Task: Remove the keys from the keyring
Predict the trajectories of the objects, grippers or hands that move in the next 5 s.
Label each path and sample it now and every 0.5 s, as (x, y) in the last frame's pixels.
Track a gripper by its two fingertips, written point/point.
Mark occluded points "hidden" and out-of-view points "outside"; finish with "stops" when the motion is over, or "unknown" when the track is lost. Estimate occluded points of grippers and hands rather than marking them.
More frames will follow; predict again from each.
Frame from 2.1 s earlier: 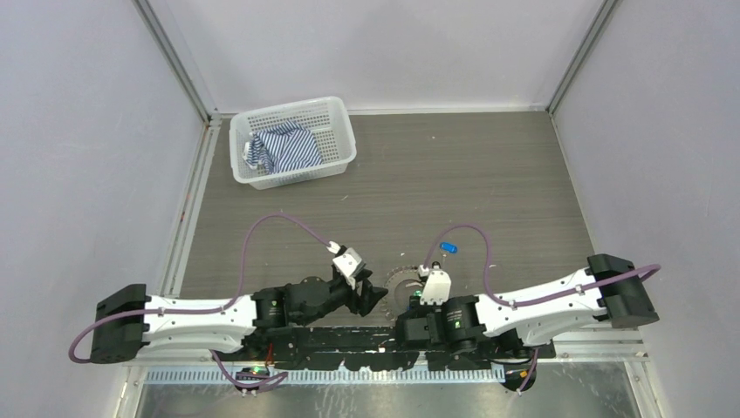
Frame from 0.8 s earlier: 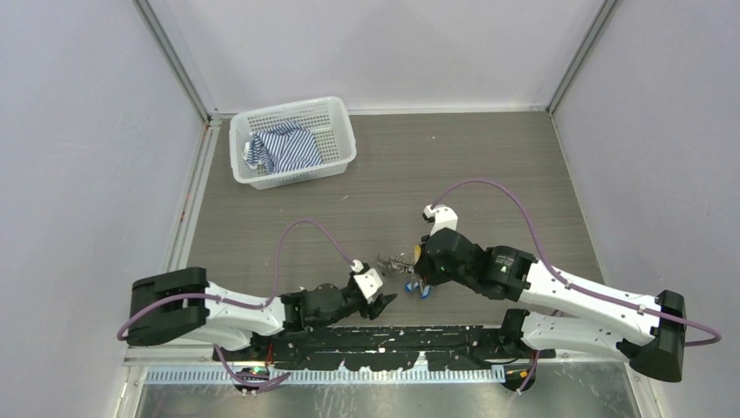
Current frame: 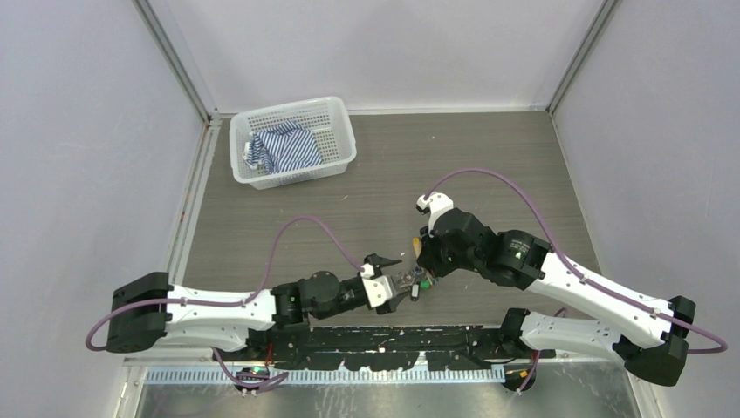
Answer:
large metal keyring with tagged keys: (412, 281) (418, 274) (412, 267) (411, 262) (410, 257) (409, 254) (408, 256) (408, 258) (411, 264) (411, 266) (406, 270)
robot's left gripper: (402, 262)/(412, 289) (410, 257)/(417, 269) (405, 252)/(410, 259) (401, 250)/(405, 257) (402, 244)/(407, 252) (407, 239)/(412, 247) (405, 238)/(410, 245) (404, 243)/(408, 250) (404, 247)/(409, 255) (404, 247)/(413, 265) (404, 255)/(411, 280)

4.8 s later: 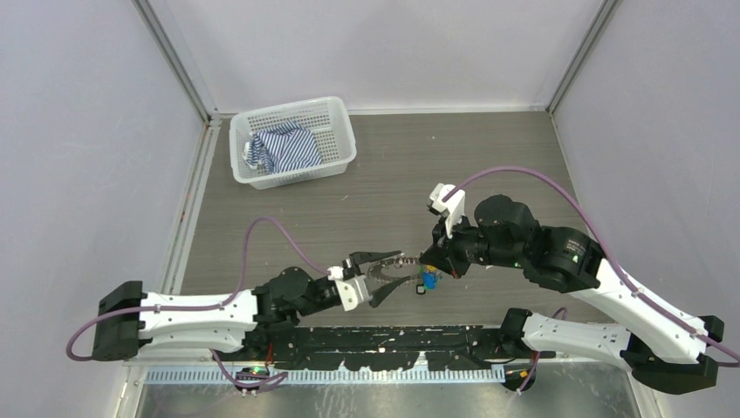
large metal keyring with tagged keys: (404, 270) (412, 270) (416, 269) (421, 274) (429, 287) (430, 291) (428, 291) (429, 291) (439, 289) stops
robot's left gripper: (402, 254)/(410, 276) (404, 236)/(410, 263) (410, 244)/(413, 268) (424, 239)/(422, 269) (439, 269)/(427, 297) (446, 269)/(434, 296) (448, 274)/(439, 294) (448, 276)/(440, 294) (448, 273)/(441, 292) (448, 276)/(445, 284) (449, 275)/(445, 287)
robot's right gripper: (422, 256)/(423, 256) (423, 262)/(424, 261) (425, 262)/(425, 261) (434, 271)/(435, 270) (439, 276)/(439, 275) (439, 277)/(439, 276) (437, 277)/(437, 276) (441, 275)/(441, 274) stops

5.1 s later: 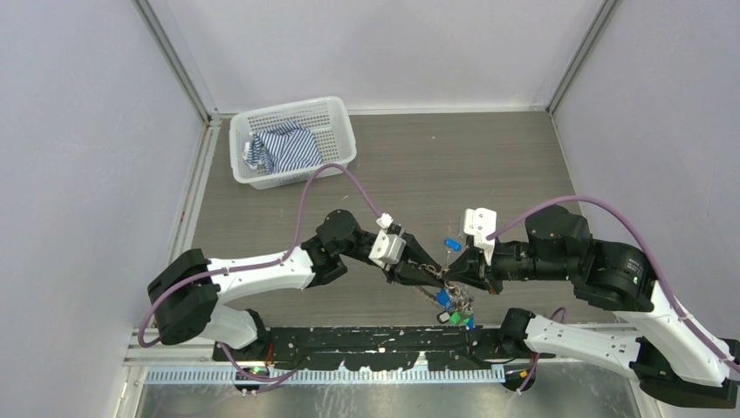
large metal keyring with tagged keys: (443, 292) (445, 286) (433, 277) (419, 268) (405, 263) (395, 260) (398, 265) (393, 267) (402, 271) (412, 278) (402, 270)
robot's left gripper: (449, 276)/(445, 286) (444, 265)/(444, 271) (428, 248)/(430, 254) (416, 235)/(419, 241) (396, 222)/(407, 246) (396, 215)/(401, 226) (418, 227)/(419, 241) (420, 234)/(421, 242) (416, 237)/(417, 245) (424, 250)/(424, 251) (391, 225)/(402, 248)
robot's right gripper: (441, 272)/(442, 271) (441, 264)/(442, 263) (440, 253)/(440, 252) (430, 240)/(430, 240) (423, 245)/(423, 245) (415, 244)/(416, 243) (416, 243)/(416, 242) (419, 245)/(419, 244) (421, 242)/(421, 241) (424, 245)/(424, 244) (415, 239)/(415, 238)

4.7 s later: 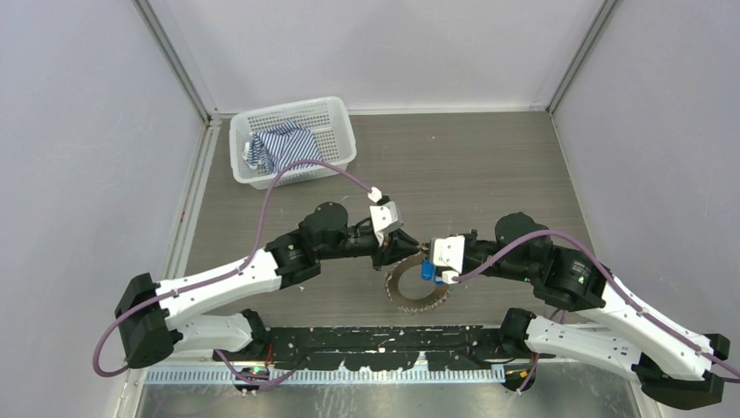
large metal keyring with tagged keys: (416, 283) (394, 263) (389, 268) (380, 263) (388, 244) (395, 233) (399, 241) (403, 248) stops
robot's left gripper: (419, 246)/(420, 251) (392, 228)/(401, 254) (396, 221)/(404, 246) (407, 244)/(408, 246) (359, 202)/(377, 222) (346, 197)/(366, 218) (383, 224)/(403, 246) (366, 219)/(379, 237) (390, 238)/(397, 258) (396, 226)/(404, 246) (399, 228)/(405, 240)
robot's right gripper: (422, 246)/(422, 245) (412, 233)/(412, 232) (403, 235)/(403, 234) (401, 231)/(402, 230) (406, 213)/(406, 212) (413, 215)/(414, 215) (401, 213)/(401, 213) (406, 222)/(406, 222) (410, 242)/(410, 241) (406, 239)/(407, 239) (406, 237)/(407, 237)

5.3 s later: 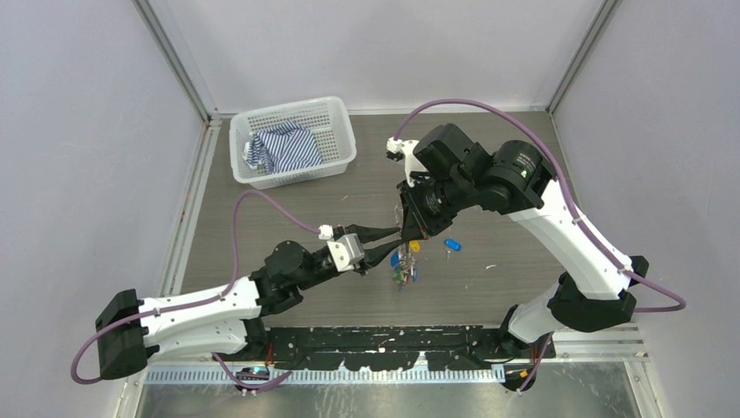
large metal keyring with tagged keys: (404, 249) (398, 252) (396, 244) (398, 246) (404, 253) (408, 252) (402, 249) (397, 253) (393, 257) (389, 253) (386, 253)
robot's left gripper: (401, 230)/(405, 239) (381, 217)/(396, 245) (393, 224)/(413, 252) (386, 218)/(404, 237) (389, 224)/(404, 242) (396, 229)/(408, 247) (399, 234)/(405, 243) (399, 235)/(405, 243) (398, 235)/(404, 242) stops
robot's right gripper: (406, 238)/(406, 237) (406, 231)/(407, 231) (397, 228)/(398, 228) (390, 236)/(391, 236) (393, 242)/(394, 242) (395, 248)/(396, 248) (394, 250)/(394, 250) (405, 255)/(405, 255) (401, 268)/(402, 267) (404, 245)/(405, 244) (402, 242)/(403, 241)

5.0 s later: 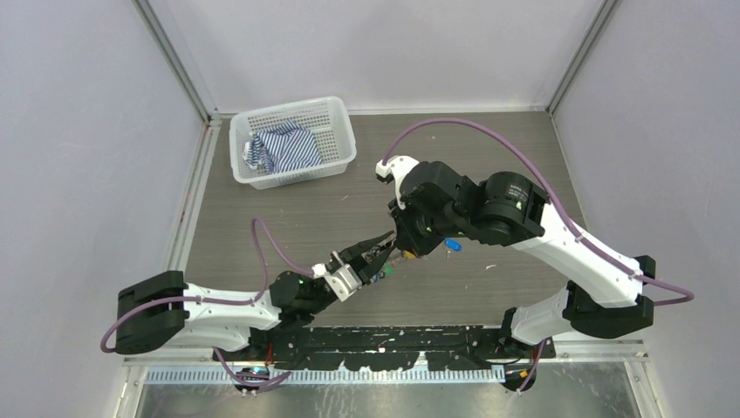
large metal keyring with tagged keys: (386, 253) (378, 248) (375, 246) (381, 245) (399, 246) (411, 251) (393, 255) (390, 248) stops
robot's left gripper: (394, 231)/(399, 238) (382, 221)/(388, 226) (381, 217)/(386, 222) (383, 218)/(389, 224) (390, 221)/(402, 236) (396, 223)/(408, 243) (406, 231)/(415, 249) (403, 223)/(409, 232) (406, 231)/(409, 238) (402, 235)/(406, 241) (396, 234)/(400, 239)
robot's right gripper: (402, 242)/(403, 241) (391, 243)/(392, 243) (389, 240)/(390, 240) (389, 229)/(390, 229) (399, 231)/(400, 230) (402, 239)/(402, 238) (401, 246)/(402, 245) (399, 247)/(400, 246) (404, 243)/(404, 242) stops

